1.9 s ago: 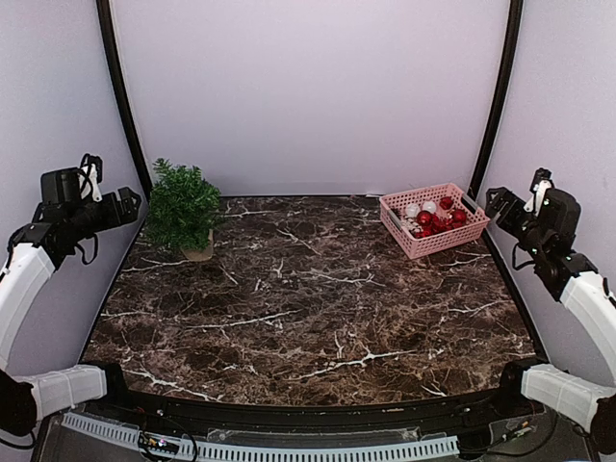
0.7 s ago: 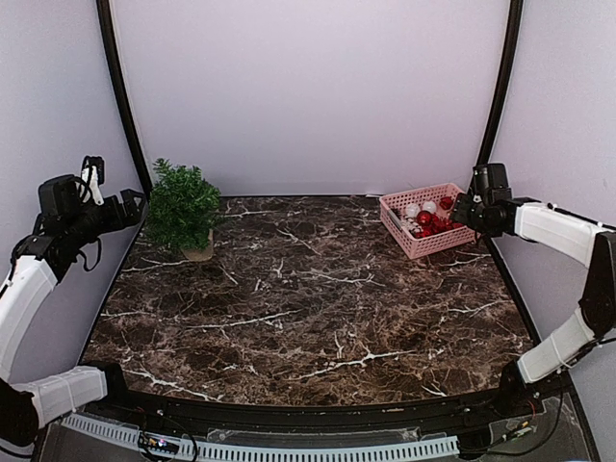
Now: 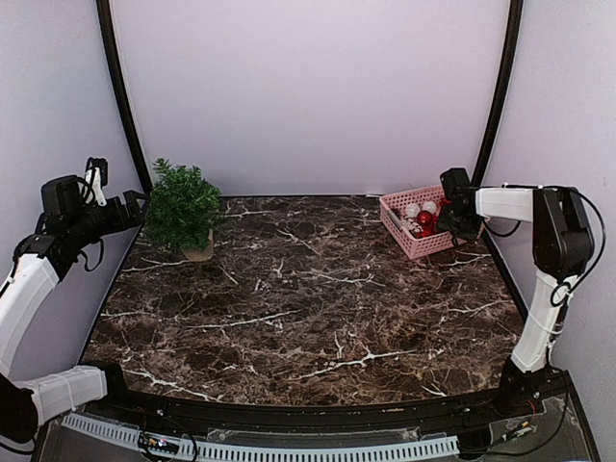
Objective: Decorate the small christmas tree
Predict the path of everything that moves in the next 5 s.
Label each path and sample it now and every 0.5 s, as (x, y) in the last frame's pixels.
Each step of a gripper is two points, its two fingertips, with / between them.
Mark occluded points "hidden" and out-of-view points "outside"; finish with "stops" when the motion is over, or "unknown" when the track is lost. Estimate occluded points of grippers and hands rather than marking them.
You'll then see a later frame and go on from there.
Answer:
pink plastic basket of ornaments: (434, 220) (428, 223) (443, 233) (449, 238) stops
small green christmas tree: (183, 211) (183, 211) (183, 211) (183, 211) (183, 211) (186, 212) (196, 214) (240, 224) (278, 242) (282, 246) (283, 247)
thin wire string lights: (423, 210) (422, 214) (438, 222) (445, 225) stops
robot's left gripper: (119, 207)/(149, 199) (118, 206)/(148, 198) (117, 207)/(147, 199) (122, 176)/(149, 165) (145, 168)/(162, 159) (163, 169)/(166, 167) (181, 171)/(182, 170) (223, 172)/(224, 172) (264, 190)/(264, 189) (262, 193)/(270, 191) (221, 177)/(245, 175)
robot's right gripper: (446, 225)/(468, 234) (458, 231)/(472, 237) (485, 232)/(501, 238) (475, 201)/(499, 211) (453, 197)/(476, 207) (451, 197)/(474, 208) (453, 198)/(477, 208) (456, 199)/(479, 210) (455, 204)/(479, 214) (458, 203)/(482, 214) (461, 197)/(487, 208)

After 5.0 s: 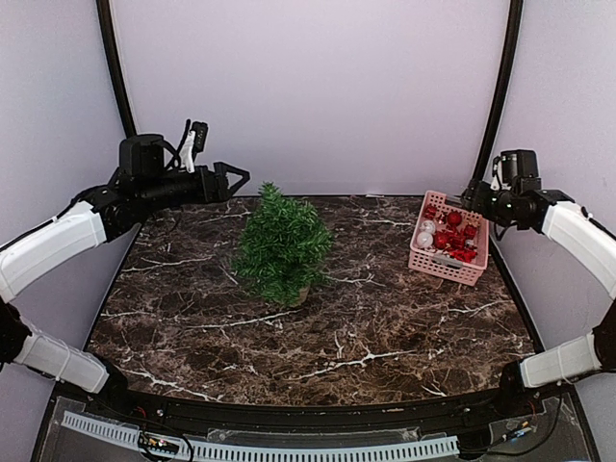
thin wire string lights: (445, 225) (445, 225) (445, 225) (444, 222) (448, 204) (458, 165) (456, 121) (441, 100) (410, 129) (379, 167) (369, 179)
robot's left gripper: (225, 178)/(248, 176) (172, 190)/(197, 185) (173, 197)/(197, 193) (173, 199)/(198, 195) (168, 208)/(194, 206) (160, 185)/(184, 187) (225, 173)/(248, 182) (319, 170)/(344, 183) (353, 167)/(380, 181) (342, 144)/(367, 159) (354, 174)/(372, 188)
robot's right gripper: (462, 197)/(487, 208) (443, 224)/(462, 227) (434, 230)/(450, 229) (430, 224)/(434, 224) (450, 193)/(450, 193) (473, 141)/(473, 141) (479, 78)/(479, 78) (464, 54)/(464, 54) (424, 114)/(424, 114) (390, 153)/(390, 153) (370, 163)/(370, 163)

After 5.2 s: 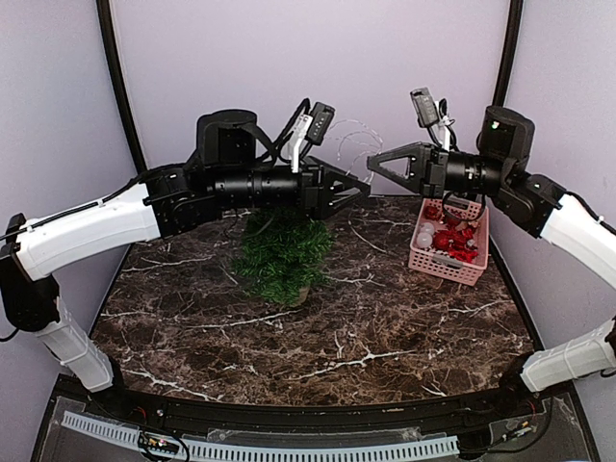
thin wire string lights: (365, 185) (363, 188) (361, 192) (348, 195) (325, 193) (294, 188) (267, 185) (263, 188) (256, 189) (262, 192) (283, 198)
robot's left gripper: (357, 182)/(369, 191) (360, 187)/(367, 193) (366, 199)/(372, 204) (368, 204)/(368, 204) (323, 153)/(323, 153) (281, 131)/(281, 131) (269, 135)/(269, 135) (268, 146)/(268, 146) (263, 150)/(263, 151) (238, 135)/(238, 135) (230, 132)/(231, 132)
robot's right gripper: (368, 164)/(368, 164) (366, 170)/(366, 170) (364, 175)/(364, 175) (363, 175)/(366, 172) (405, 148)/(429, 150) (437, 193)/(466, 203) (450, 214)/(473, 229) (438, 214)/(454, 232) (445, 214)/(445, 214) (471, 148)/(471, 148) (451, 136)/(451, 136)

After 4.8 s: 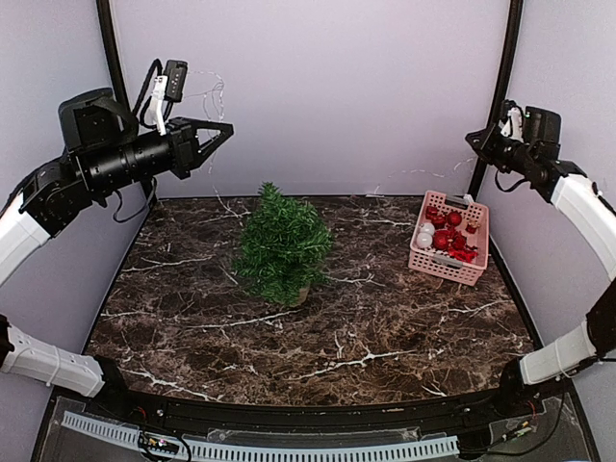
thin wire string lights: (287, 193) (275, 207) (277, 254) (262, 283) (280, 279) (286, 272) (302, 276) (297, 278) (297, 276) stops
robot's left gripper: (230, 129)/(231, 129) (200, 153)/(200, 153) (155, 225)/(155, 225) (158, 291)/(162, 290) (161, 284)/(191, 279) (214, 245)/(237, 254) (280, 242)/(293, 261) (310, 257)/(313, 274) (314, 263)/(315, 272) (317, 268)/(320, 275) (317, 272)/(317, 273)
robot's right gripper: (467, 137)/(467, 137) (437, 159)/(437, 159) (387, 218)/(387, 218) (355, 258)/(355, 258) (347, 252)/(347, 252) (345, 250)/(345, 250) (332, 245)/(332, 245) (311, 245)/(311, 245) (308, 239)/(308, 239) (308, 235)/(308, 235) (307, 233)/(307, 233)

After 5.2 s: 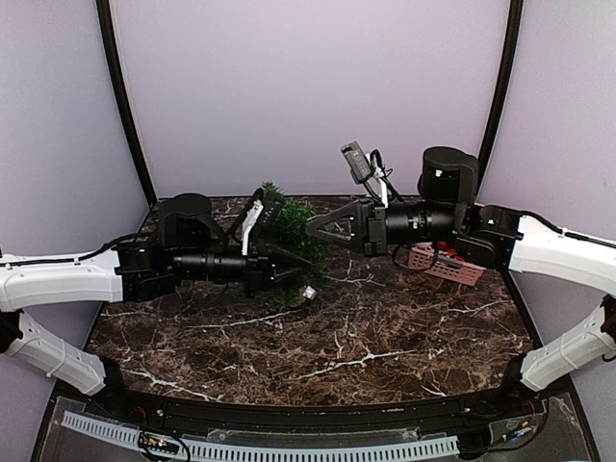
thin wire string lights: (293, 272) (273, 270) (272, 283) (272, 296) (279, 303) (289, 305) (288, 311) (282, 327) (275, 343) (277, 358) (281, 361)
robot's left gripper: (309, 266)/(309, 267) (253, 254)/(253, 254) (224, 268)/(225, 268) (238, 278)/(238, 278) (252, 275)/(255, 277) (234, 265)/(253, 274) (235, 280)/(256, 288) (248, 290)/(258, 294) (252, 291)/(253, 291) stops
robot's right gripper: (308, 231)/(308, 231) (286, 267)/(286, 267) (272, 280)/(272, 280) (273, 295)/(273, 295) (294, 289)/(294, 289) (303, 276)/(303, 276) (303, 282)/(303, 282) (293, 297)/(293, 297) (270, 316)/(270, 316) (271, 343)/(271, 343) (293, 330)/(293, 330)

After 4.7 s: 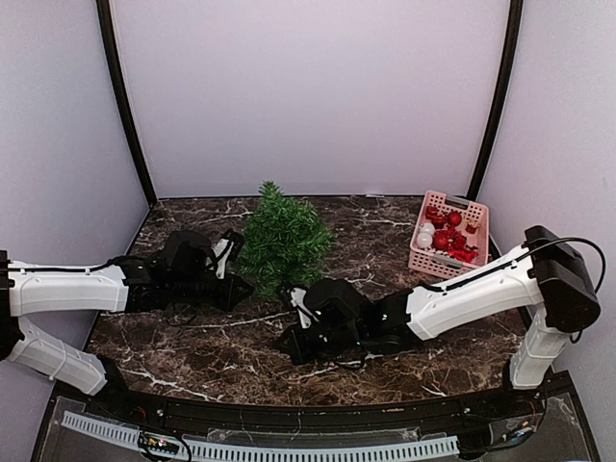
small green christmas tree: (284, 245) (283, 245) (283, 245) (283, 245) (283, 245) (285, 244) (286, 243) (286, 241) (286, 239) (284, 235) (270, 236)
thin wire string lights: (278, 366) (284, 357) (286, 347) (287, 346) (287, 346) (287, 346) (288, 344) (289, 342) (291, 340) (294, 339) (299, 339)
robot's left gripper: (250, 289)/(251, 289) (246, 287)/(247, 287) (244, 286)/(245, 286) (234, 279)/(243, 282) (236, 275)/(251, 279) (253, 292)/(270, 295) (261, 293)/(265, 294) (256, 289)/(257, 289) (254, 283)/(254, 283) (253, 278)/(254, 278) (253, 284)/(253, 285)
robot's right gripper: (277, 344)/(277, 344) (297, 317)/(297, 317) (300, 302)/(300, 302) (302, 301)/(302, 301) (301, 302)/(301, 302) (303, 304)/(303, 304) (305, 300)/(305, 300) (308, 296)/(313, 296) (311, 324)/(330, 321) (314, 348)/(327, 345) (333, 340)/(333, 340)

